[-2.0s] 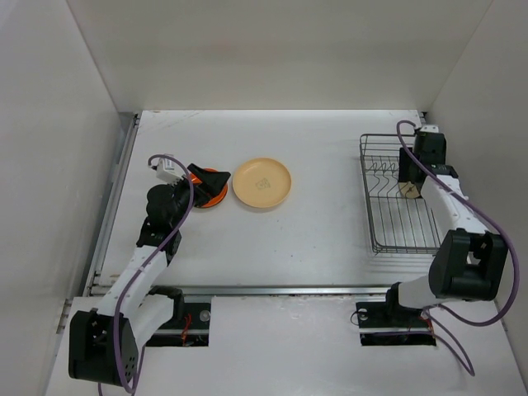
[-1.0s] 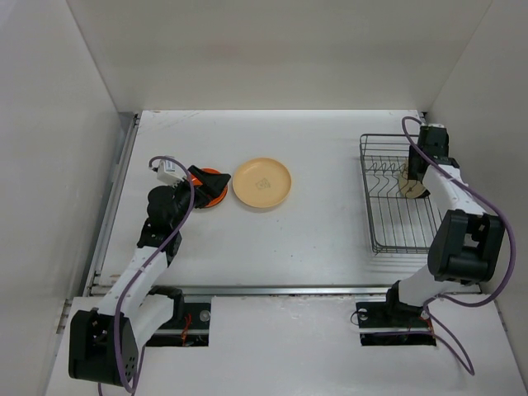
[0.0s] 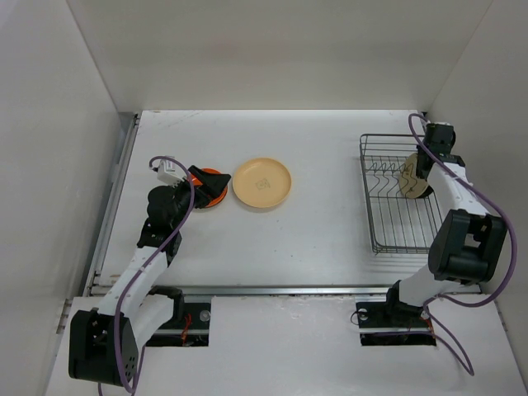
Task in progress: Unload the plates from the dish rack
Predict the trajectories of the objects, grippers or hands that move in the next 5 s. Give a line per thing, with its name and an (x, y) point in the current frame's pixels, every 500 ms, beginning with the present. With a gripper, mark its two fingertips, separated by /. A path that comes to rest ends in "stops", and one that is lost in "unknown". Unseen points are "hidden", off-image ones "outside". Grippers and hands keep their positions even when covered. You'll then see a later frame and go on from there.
cream patterned plate: (414, 176) (400, 162) (374, 161) (330, 194) (321, 203) (315, 201) (243, 172) (211, 182) (204, 187) stops
robot's left gripper: (212, 184)/(229, 175) (213, 184)/(230, 175) (244, 191)/(255, 194) (272, 193)/(281, 205) (295, 195)/(304, 205) (300, 200)/(301, 201) (220, 181)/(222, 180) (197, 192)/(198, 190) (196, 199)/(197, 197) (192, 207)/(202, 190) (198, 191)/(215, 175)
robot's right gripper: (432, 175)/(433, 175) (453, 160)/(454, 160) (389, 161)/(390, 160) (349, 185)/(349, 184) (340, 191)/(340, 191) (334, 200)/(346, 183) (341, 187)/(359, 170) (344, 186)/(362, 169) (346, 184)/(365, 168) (346, 184)/(365, 168) (389, 161)/(420, 156)

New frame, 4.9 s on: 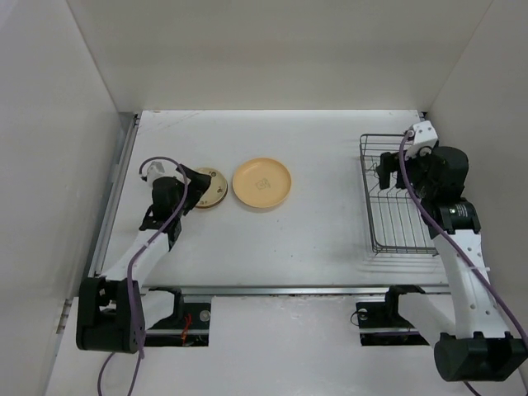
black plate: (424, 175) (424, 175) (424, 175) (424, 175) (424, 175) (424, 175) (426, 173) (431, 163) (403, 153) (353, 176) (336, 187)
robot's left gripper: (194, 195)/(209, 176) (216, 190)/(235, 180) (219, 192)/(238, 183) (219, 192)/(238, 183) (219, 192)/(238, 184) (219, 192)/(238, 184) (219, 192)/(239, 184) (220, 191)/(239, 183) (239, 187)/(254, 188) (275, 193)/(286, 206) (300, 189)/(312, 201)
robot's right gripper: (377, 167)/(406, 159) (409, 173)/(438, 172) (419, 172)/(448, 172) (430, 165)/(454, 165) (431, 164)/(446, 164) (438, 170)/(443, 170) (439, 171)/(440, 171) (453, 159)/(454, 159) (420, 147)/(421, 147) (366, 170)/(367, 169) (352, 176)/(353, 176)

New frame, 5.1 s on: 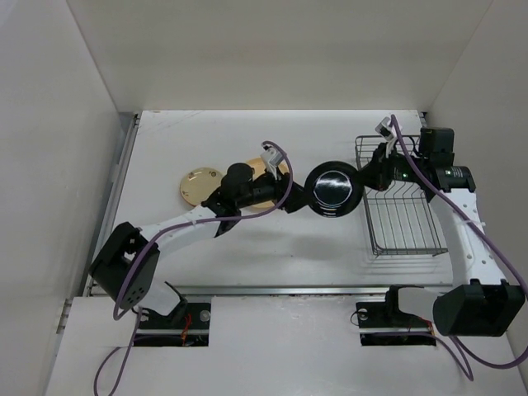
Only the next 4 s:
black plate: (334, 189) (332, 191) (268, 170) (214, 175) (193, 185) (196, 189) (204, 187) stops
robot's left gripper: (305, 189)/(314, 197) (314, 192)/(316, 193) (256, 181)/(257, 181) (197, 186)/(198, 184) (190, 202)/(191, 200) (194, 202)/(195, 200) (191, 212)/(202, 188) (194, 203)/(211, 183) (214, 182)/(237, 177)
robot's right gripper: (351, 177)/(351, 176) (345, 184)/(351, 175) (348, 182)/(366, 166) (353, 173)/(374, 158) (355, 172)/(376, 157) (356, 172)/(377, 157) (356, 172)/(377, 157) (360, 169)/(384, 156) (376, 159)/(405, 153)

